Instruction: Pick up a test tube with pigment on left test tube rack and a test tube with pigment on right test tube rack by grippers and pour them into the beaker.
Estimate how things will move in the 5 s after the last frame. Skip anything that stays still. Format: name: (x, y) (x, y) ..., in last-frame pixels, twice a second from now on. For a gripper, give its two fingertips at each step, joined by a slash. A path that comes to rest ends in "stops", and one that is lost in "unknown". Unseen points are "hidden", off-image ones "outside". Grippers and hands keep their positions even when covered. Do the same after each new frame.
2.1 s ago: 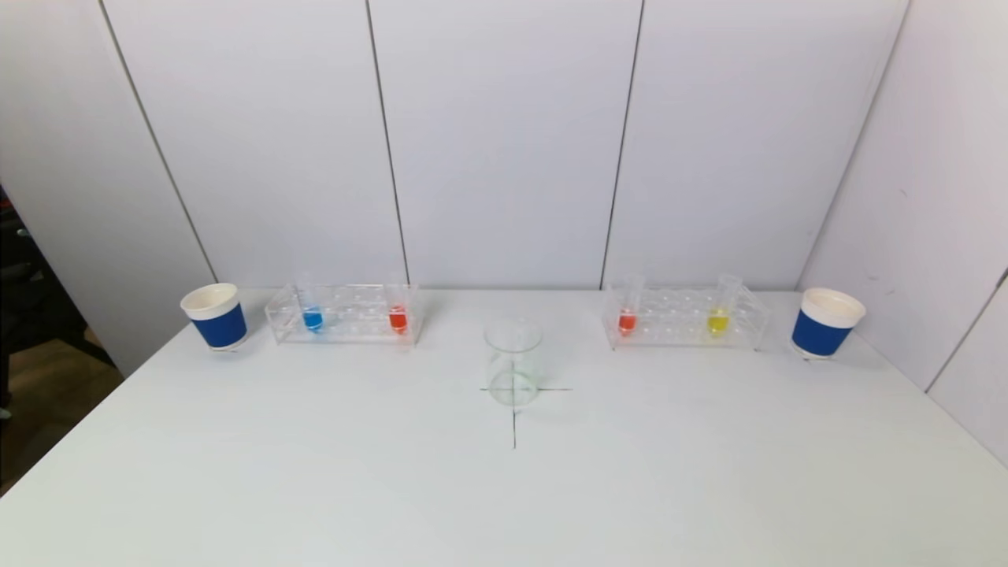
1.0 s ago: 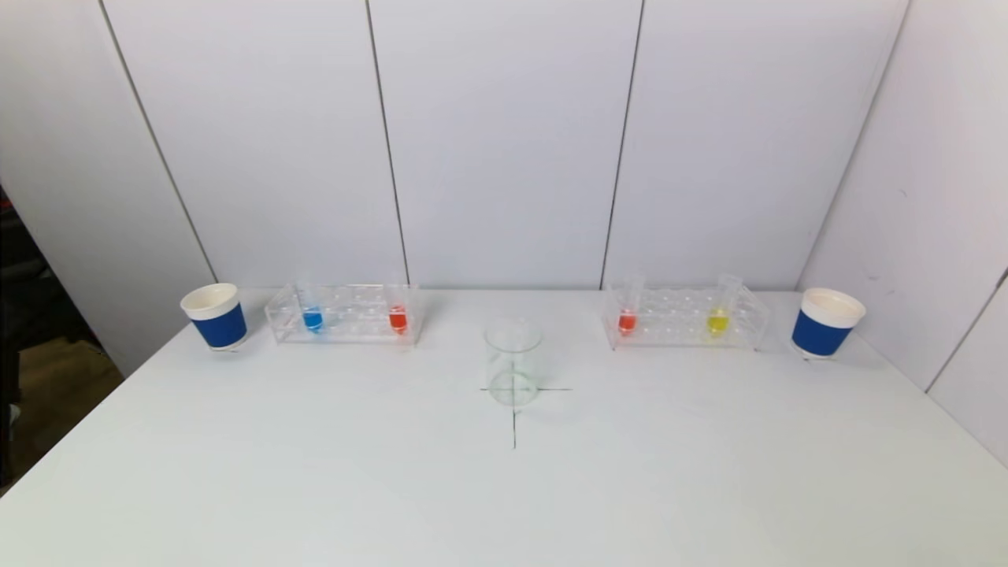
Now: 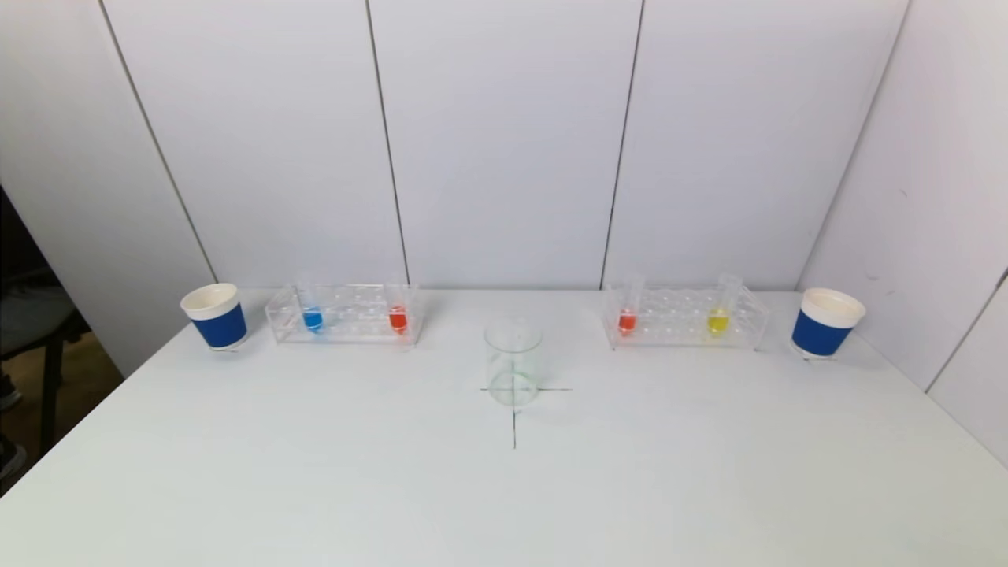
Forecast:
robot's right gripper: outside outside outside outside outside (971, 202)/outside (867, 216)/(966, 217) (803, 241)/(889, 241) (766, 263)/(843, 264) (748, 284)/(819, 286) (738, 290)/(807, 292)

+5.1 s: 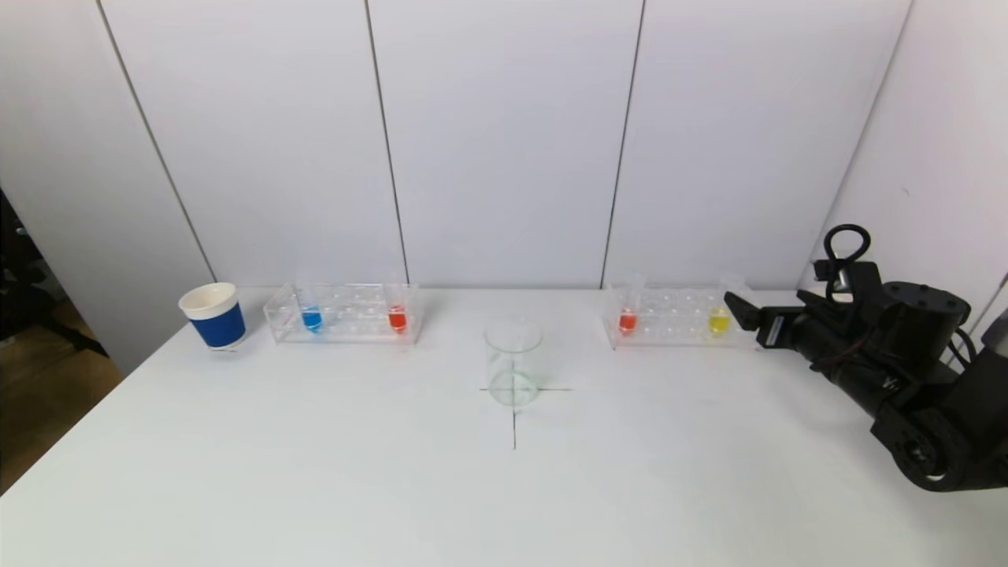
robot's right gripper: (737, 289)/(805, 292) (730, 283)/(796, 285) (722, 282)/(786, 285) (718, 284)/(781, 287) (713, 283)/(775, 285) (707, 283)/(767, 285) (698, 284)/(758, 285) stops

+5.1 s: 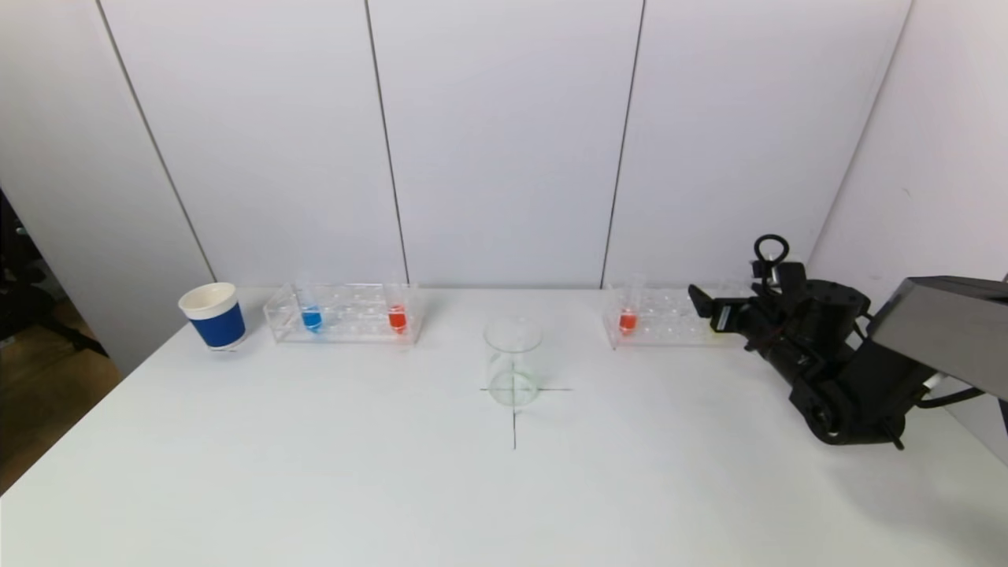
test tube with yellow pigment: (725, 306) (725, 306) (725, 306) (725, 306) (725, 306) (725, 306) (728, 298) (735, 278) (744, 253) (753, 226) (759, 173)
robot's right gripper: (700, 281)/(759, 284) (699, 281)/(759, 284) (699, 281)/(758, 284) (708, 282)/(748, 284) (720, 283)/(735, 283) (720, 282)/(735, 283) (723, 273)/(738, 274) (732, 257)/(748, 258) (741, 239)/(758, 240) (748, 193)/(766, 193) (748, 138)/(769, 135)

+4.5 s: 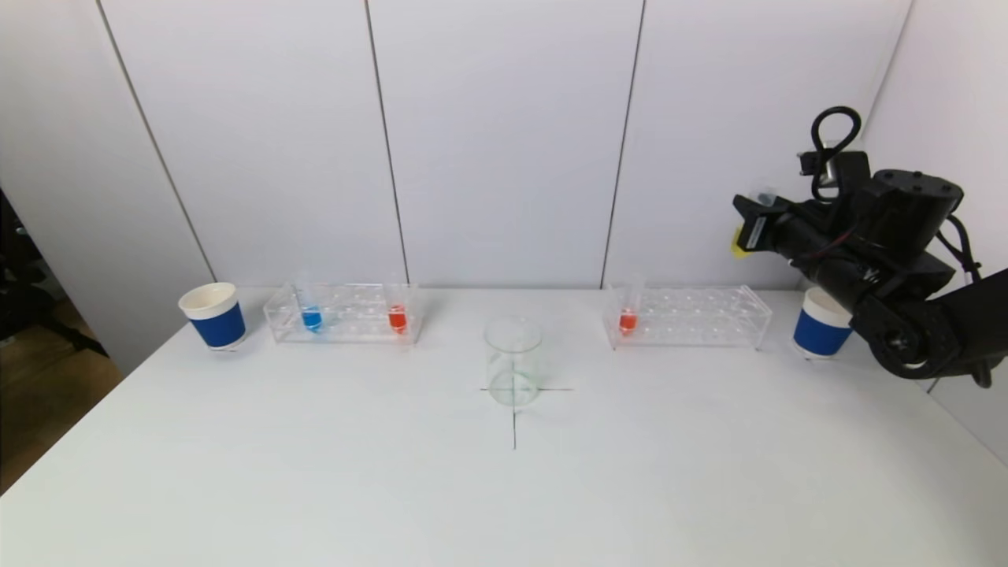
test tube with yellow pigment: (754, 222) (757, 171) (729, 137) (665, 161) (633, 186) (598, 219) (559, 254) (544, 271) (548, 276) stops
robot's right gripper: (749, 189)/(767, 189) (746, 135)/(767, 133) (708, 104)/(731, 95) (639, 133)/(659, 119) (603, 175)/(618, 158) (576, 209)/(586, 188) (524, 255)/(532, 235) (513, 277)/(518, 258) (530, 277)/(533, 258) stops

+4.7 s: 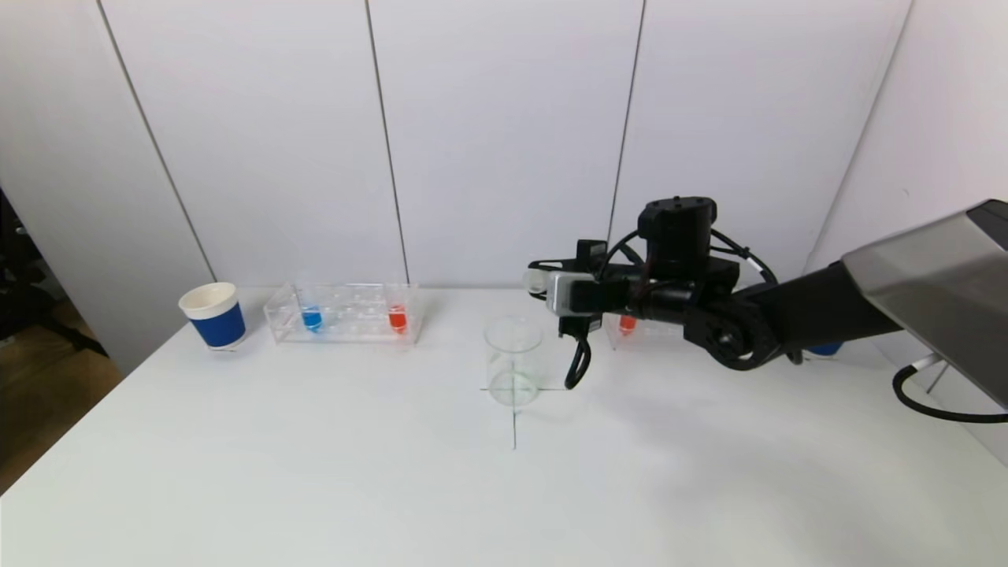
test tube with yellow pigment: (554, 282) (548, 283) (541, 283) (537, 284) (534, 286) stops
robot's right gripper: (532, 279)/(534, 260) (523, 281)/(524, 263) (520, 284)/(520, 266) (514, 282)/(514, 264) (513, 285)/(512, 268) stops

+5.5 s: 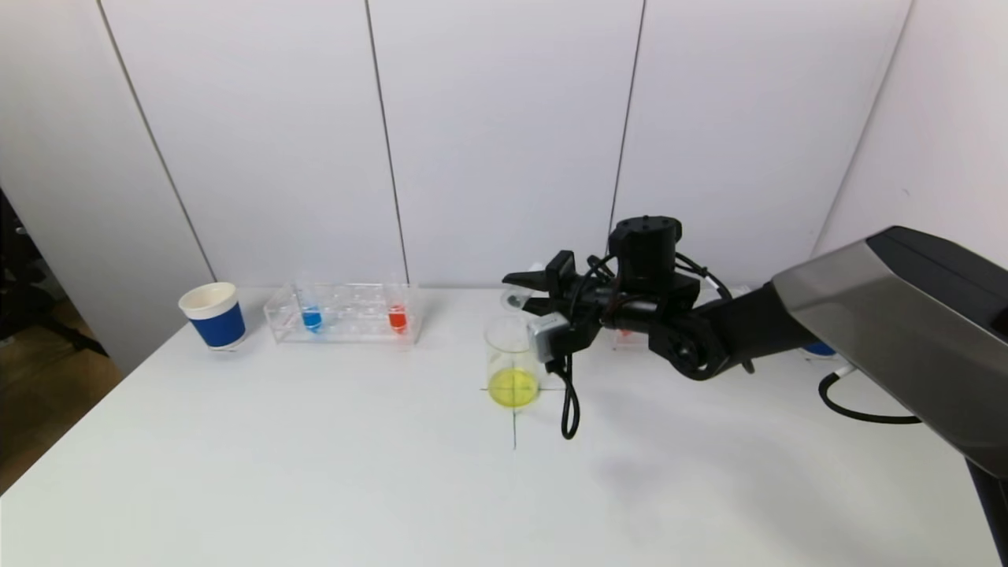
test tube with yellow pigment: (526, 285) (522, 269) (524, 241) (529, 215) (553, 189) (605, 166) (688, 155) (777, 157) (835, 174) (866, 202) (860, 228)
robot's right gripper: (509, 289)/(507, 274) (501, 265)/(504, 247) (504, 230)/(513, 212) (507, 195)/(521, 181) (537, 169)/(555, 158) (587, 143)/(606, 135) (679, 122)/(699, 118) (776, 125)/(797, 124) (839, 140)/(861, 141) (860, 176)/(882, 178) (853, 202)/(873, 205)

